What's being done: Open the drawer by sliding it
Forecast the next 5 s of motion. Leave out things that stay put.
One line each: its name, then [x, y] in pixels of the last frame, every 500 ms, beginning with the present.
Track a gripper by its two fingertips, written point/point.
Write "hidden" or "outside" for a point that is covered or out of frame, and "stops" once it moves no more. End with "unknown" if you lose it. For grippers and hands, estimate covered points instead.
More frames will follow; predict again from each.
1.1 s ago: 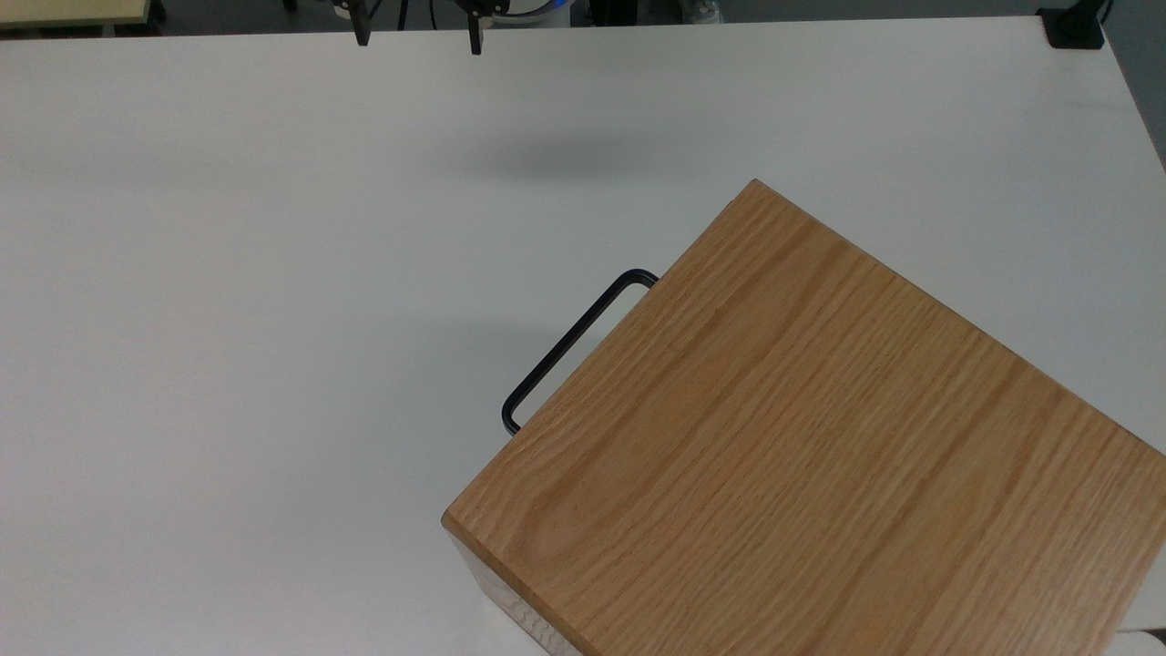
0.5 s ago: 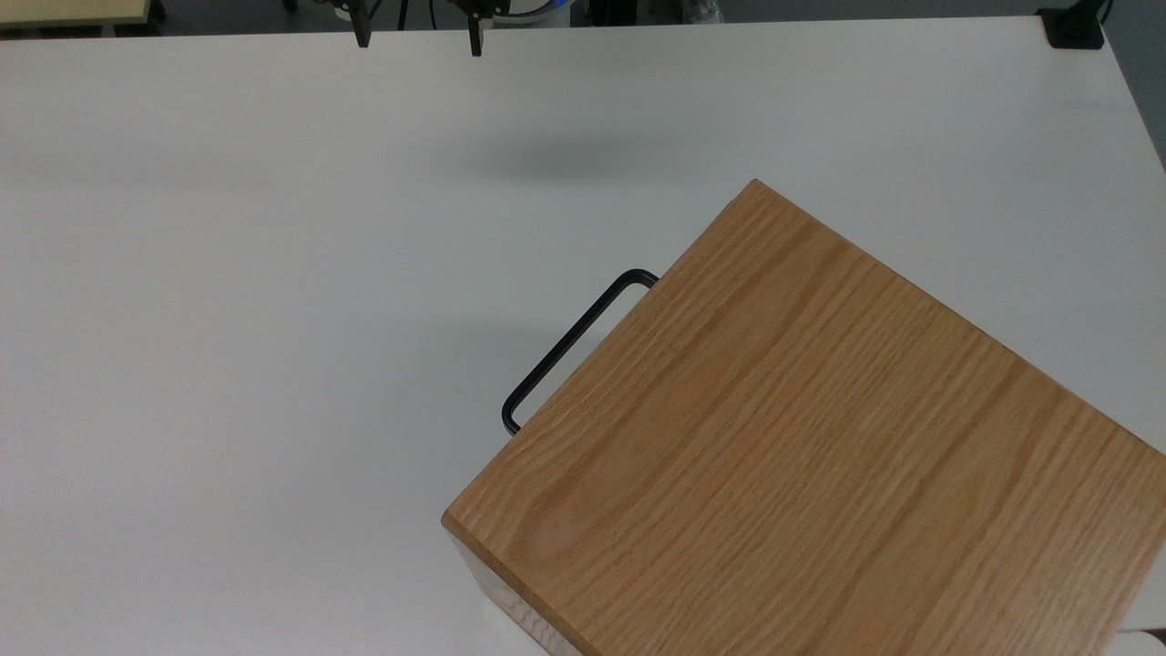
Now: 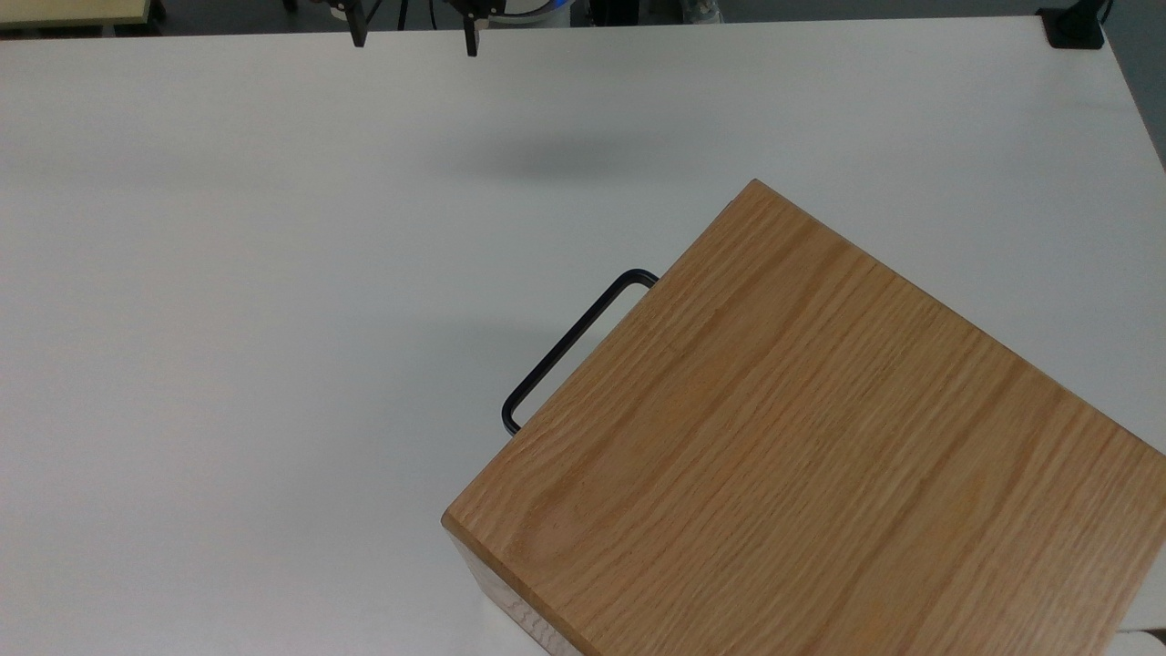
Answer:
wooden drawer with black handle: [772, 499] [772, 499] [772, 499] [772, 499] [772, 499] [770, 497] [751, 481] [690, 435] [612, 378] [579, 353] [544, 327]
gripper: [368, 43]/[469, 52] [367, 57]/[460, 84] [428, 177]/[472, 214] [519, 283]/[542, 303] [550, 343]/[573, 363] [561, 358]/[571, 366] [548, 347]/[559, 354] [493, 301]/[503, 307] [423, 249]/[432, 254] [390, 226]/[400, 231] [349, 198]/[361, 204]

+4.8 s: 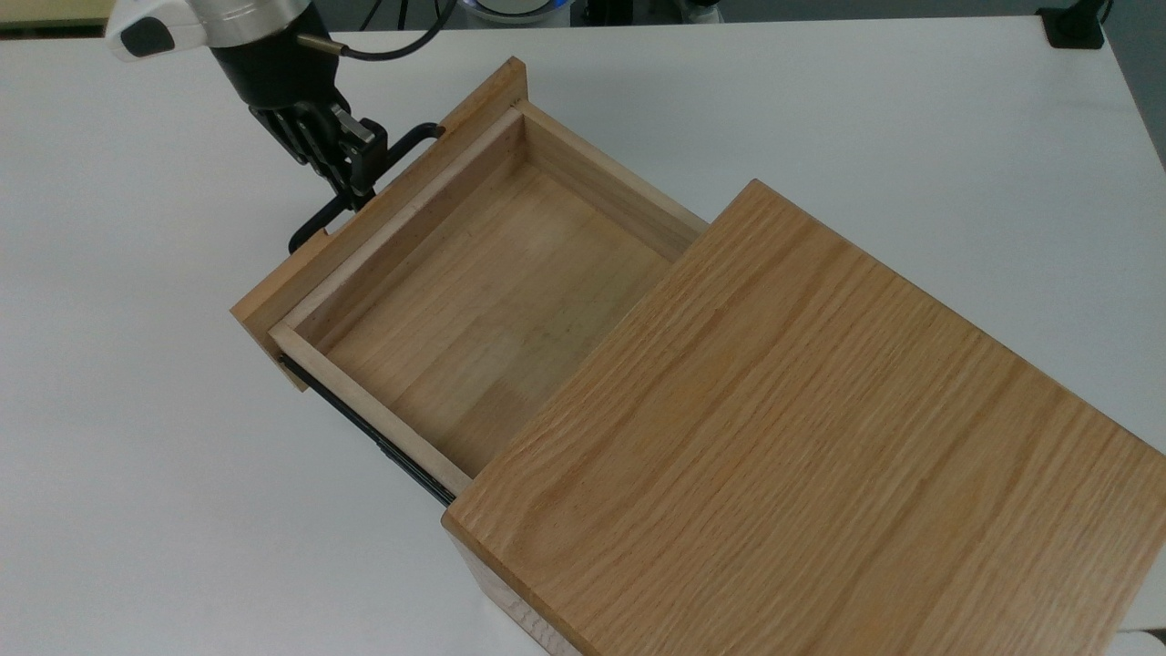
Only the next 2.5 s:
gripper: [359, 204]/[369, 208] [312, 171]/[359, 190] [282, 74]/[358, 108] [335, 39]/[425, 77] [338, 49]/[439, 68] [337, 51]/[438, 68]

